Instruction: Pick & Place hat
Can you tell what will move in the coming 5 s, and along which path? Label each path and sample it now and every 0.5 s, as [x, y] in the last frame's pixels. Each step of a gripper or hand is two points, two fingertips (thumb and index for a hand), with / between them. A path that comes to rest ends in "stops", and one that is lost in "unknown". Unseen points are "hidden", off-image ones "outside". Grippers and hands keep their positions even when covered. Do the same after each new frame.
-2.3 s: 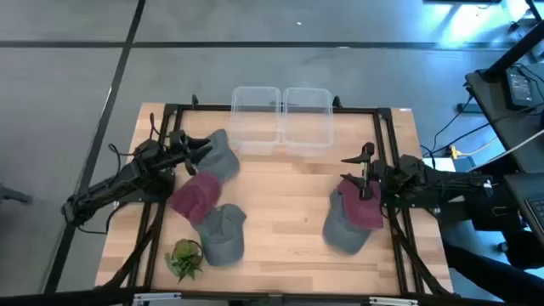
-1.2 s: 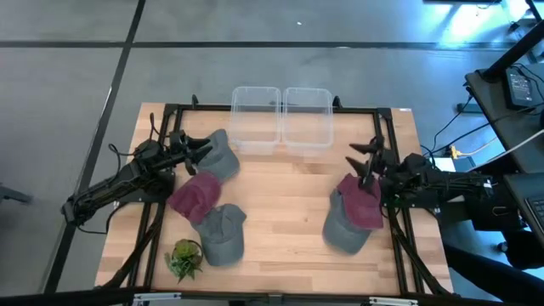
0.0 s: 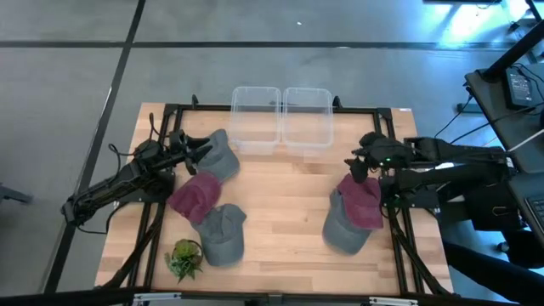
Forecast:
maroon cap: [360, 201] [360, 201] [360, 201] [359, 191] [356, 174] [337, 141] [307, 143] [299, 145] [297, 147] [295, 150] [293, 152]
gray cap: [348, 223] [348, 223] [348, 223] [343, 218] [338, 215] [333, 212] stops
robot's left gripper: [211, 140]/[213, 146] [208, 136]/[211, 142] [208, 136]/[211, 142] [208, 136]/[211, 142] [206, 138]/[205, 145] [222, 128]/[222, 134] [264, 136]/[264, 145] [282, 140]/[283, 150] [280, 137]/[281, 147] [279, 138]/[280, 148] [280, 146]/[280, 156]
robot's right gripper: [344, 162]/[352, 154] [349, 185]/[358, 178] [349, 194]/[358, 186] [354, 185]/[354, 184] [356, 162]/[356, 162] [331, 137]/[331, 137] [305, 141]/[305, 141] [297, 146]/[297, 146] [298, 145]/[298, 145] [295, 149]/[295, 149] [294, 151]/[294, 151]

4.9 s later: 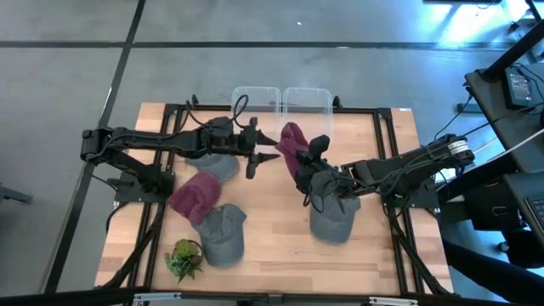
maroon cap: [294, 151] [287, 156] [280, 161] [272, 172] [265, 190] [267, 194] [277, 170] [289, 143] [300, 111] [310, 104] [307, 108]
robot's left gripper: [280, 146]/[280, 156] [281, 143]/[281, 152] [280, 153]/[280, 153] [265, 162]/[265, 162] [260, 183]/[260, 184] [264, 181]/[264, 182] [266, 174]/[266, 176] [255, 148]/[254, 158] [251, 142]/[251, 152] stops
robot's right gripper: [294, 151]/[294, 151] [292, 151]/[292, 151] [289, 157]/[289, 155] [298, 177]/[297, 162] [285, 177]/[282, 162] [283, 180]/[280, 171] [286, 169]/[286, 167] [298, 144]/[299, 142] [325, 84]/[326, 83] [320, 88]/[321, 86] [314, 93]/[315, 91]

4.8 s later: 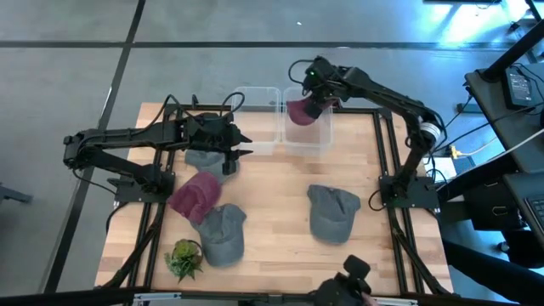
hand on the right: [357, 301]/[363, 293] [354, 294]/[360, 287] [351, 285]/[360, 277] [349, 278]/[358, 270] [347, 277]/[356, 269] outside outside outside outside outside outside
robot's left gripper: [252, 142]/[253, 151] [252, 143]/[253, 151] [252, 143]/[252, 151] [251, 146]/[251, 154] [255, 151]/[256, 159] [246, 141]/[248, 149] [237, 147]/[238, 156] [239, 151]/[240, 159] stops
robot's right gripper: [315, 95]/[316, 93] [313, 92]/[315, 89] [310, 96]/[315, 89] [306, 83]/[311, 76] [307, 89]/[312, 82] [304, 88]/[309, 81] [305, 131]/[308, 121] [333, 179]/[336, 171] [346, 198]/[350, 191] [345, 189]/[348, 182] [346, 188]/[346, 187]

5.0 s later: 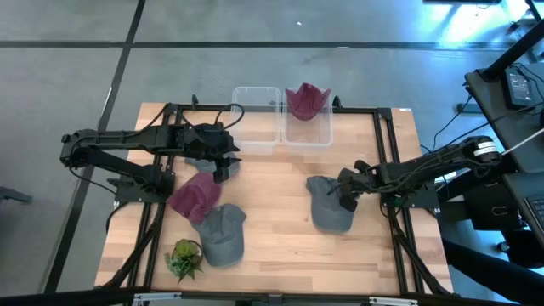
gray cap: [332, 203] [327, 201] [313, 191] [299, 186] [292, 185] [290, 187] [286, 179] [273, 148] [257, 115] [254, 109] [254, 106]
hand on the left: outside outside outside outside outside outside outside outside outside [219, 299]/[213, 288] [217, 289]/[210, 278]
robot's left gripper: [240, 151]/[241, 160] [240, 151]/[241, 160] [251, 147]/[253, 155] [278, 164]/[279, 172] [282, 170]/[282, 178] [282, 174]/[282, 175] [281, 171]/[281, 173] [269, 136]/[269, 137] [255, 94]/[255, 95] [259, 88]/[259, 90] [255, 87]/[255, 89]
robot's right gripper: [346, 188]/[346, 187] [338, 179]/[338, 179] [319, 167]/[319, 167] [304, 169]/[304, 168] [298, 171]/[298, 171] [297, 171]/[297, 171] [301, 175]/[302, 166] [321, 172]/[324, 157] [325, 169]/[329, 154] stops

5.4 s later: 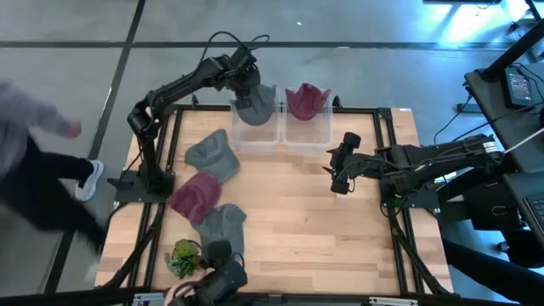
hand on the left: [216, 281]/[207, 269] [212, 276]/[200, 266] [209, 274]/[196, 263] outside outside outside outside outside outside outside outside
robot's left gripper: [247, 84]/[248, 89] [240, 80]/[244, 89] [237, 77]/[241, 86] [234, 81]/[239, 89] [234, 84]/[239, 92] [232, 80]/[237, 88] [211, 86]/[217, 94] [199, 117]/[206, 124] [201, 143]/[208, 148] [198, 150]/[205, 155] [201, 155]/[202, 156]

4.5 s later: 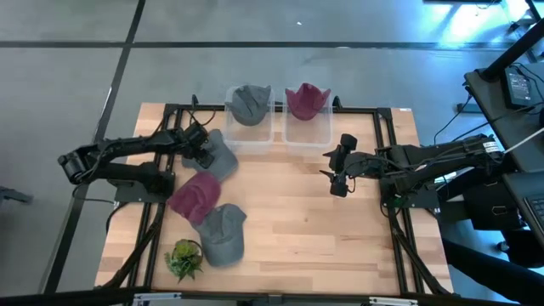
gray cap: [211, 156] [210, 156] [213, 153] [203, 131] [212, 103] [240, 102] [255, 106] [252, 114] stops
robot's left gripper: [198, 150]/[205, 155] [201, 155]/[202, 156] [208, 144]/[208, 144] [203, 118]/[203, 118] [208, 88]/[208, 88] [246, 85]/[246, 85] [251, 90]/[251, 90] [245, 101]/[245, 101] [248, 106]/[249, 107] stops

